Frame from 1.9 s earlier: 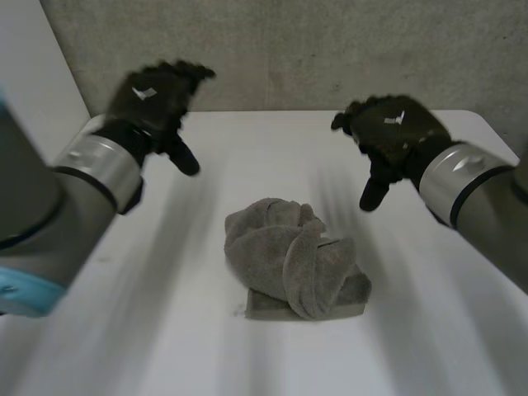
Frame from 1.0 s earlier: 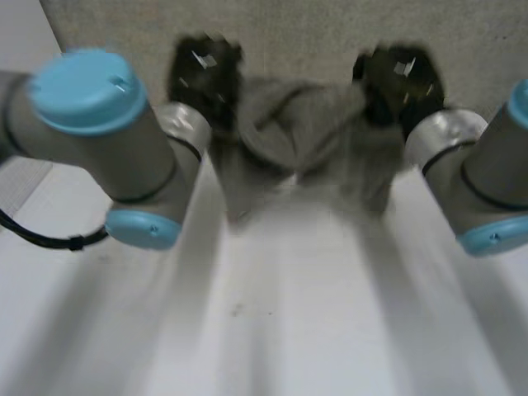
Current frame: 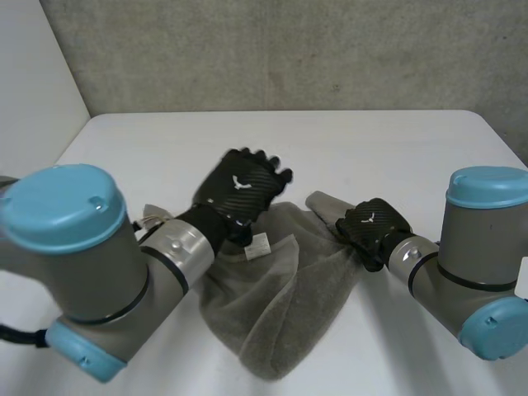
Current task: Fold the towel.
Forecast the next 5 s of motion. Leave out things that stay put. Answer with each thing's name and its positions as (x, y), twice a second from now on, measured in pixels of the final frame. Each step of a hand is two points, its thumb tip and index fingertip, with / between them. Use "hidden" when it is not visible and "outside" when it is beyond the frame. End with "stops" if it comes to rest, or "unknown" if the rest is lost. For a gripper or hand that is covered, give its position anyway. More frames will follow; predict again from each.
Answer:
gray towel: (276, 279) (277, 279) (277, 279) (279, 277) (297, 249) (312, 239) (312, 229) (302, 176) (293, 124) (260, 132) (266, 196)
left robot hand: (247, 241)/(288, 177) (282, 272)/(320, 243) (292, 268)/(315, 251) (279, 261)/(300, 243) (190, 189)/(212, 159) (154, 188)/(165, 163) (159, 172)/(166, 152) (147, 97)/(152, 78) (135, 23)/(139, 3) (145, 130)/(149, 110) (149, 223)/(155, 206)
right robot hand: (353, 251)/(338, 228) (354, 257)/(340, 237) (354, 259)/(340, 239) (354, 257)/(340, 236) (400, 229)/(377, 206) (379, 187)/(357, 165) (389, 177)/(359, 132) (393, 110)/(374, 73) (398, 43)/(388, 15) (373, 153)/(351, 124) (375, 243)/(364, 222)

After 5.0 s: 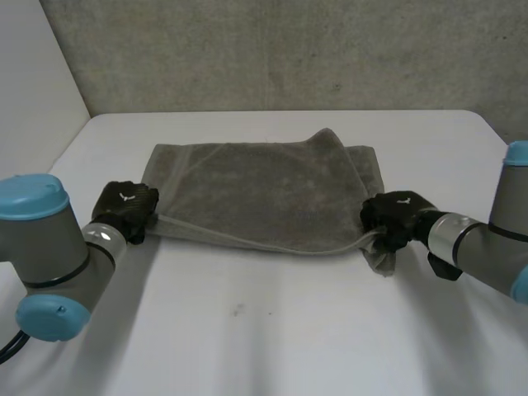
gray towel: (266, 196) (266, 200) (264, 203) (264, 202) (266, 205) (271, 213) (278, 219) (289, 225) (300, 231) stops
left robot hand: (149, 223)/(155, 206) (120, 206)/(126, 186) (116, 211)/(121, 191) (116, 212)/(121, 192) (119, 218)/(125, 199) (129, 233)/(136, 215) (141, 233)/(149, 215) (159, 209)/(168, 192) (176, 186)/(186, 168) (159, 192)/(173, 149) (142, 206)/(157, 140)
right robot hand: (375, 243)/(364, 222) (375, 262)/(362, 222) (389, 276)/(373, 237) (389, 254)/(378, 227) (397, 244)/(388, 224) (416, 248)/(405, 228) (431, 246)/(418, 226) (440, 234)/(426, 215) (450, 223)/(434, 205) (453, 231)/(434, 189) (458, 256)/(437, 197)

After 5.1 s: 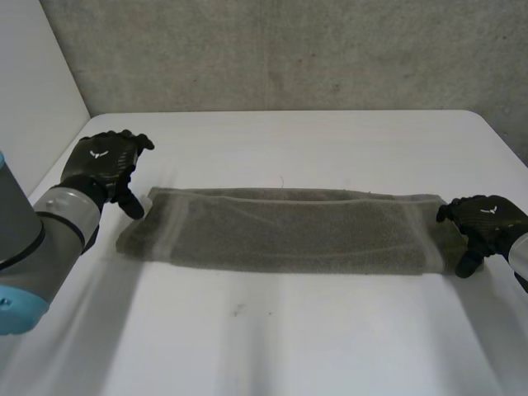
gray towel: (300, 231) (309, 230) (356, 245) (318, 242) (318, 242) (318, 242) (317, 243) (316, 244) (315, 244) (314, 244) (297, 245)
left robot hand: (139, 215)/(152, 147) (139, 224)/(152, 154) (138, 224)/(151, 145) (140, 215)/(154, 131) (184, 210)/(202, 127) (255, 238)/(278, 168) (224, 231)/(243, 156) (193, 225)/(208, 144) (175, 224)/(188, 141) (177, 233)/(190, 150) (173, 232)/(186, 148)
right robot hand: (460, 274)/(439, 219) (479, 257)/(467, 232) (512, 181)/(498, 148) (261, 256)/(248, 229) (364, 241)/(342, 174) (409, 277)/(390, 224) (390, 266)/(371, 213) (371, 255)/(351, 203) (370, 250)/(351, 205) (394, 255)/(381, 225) (326, 279)/(309, 256)

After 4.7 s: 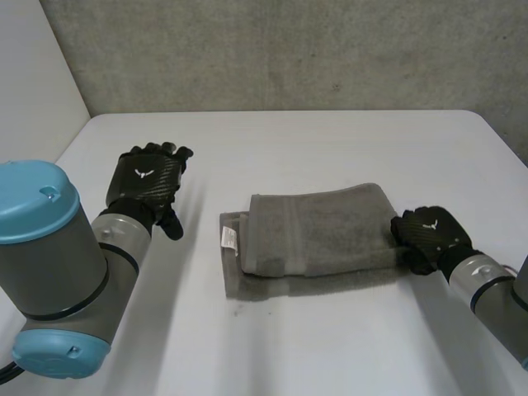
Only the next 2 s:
gray towel: (314, 243) (286, 246) (275, 248) stops
left robot hand: (177, 236)/(191, 153) (170, 229)/(182, 145) (197, 245)/(209, 169) (248, 276)/(260, 215) (170, 151)/(175, 43)
right robot hand: (404, 257)/(394, 233) (275, 293)/(253, 272) (255, 297)/(231, 262) (308, 280)/(288, 221) (377, 149)/(368, 55)

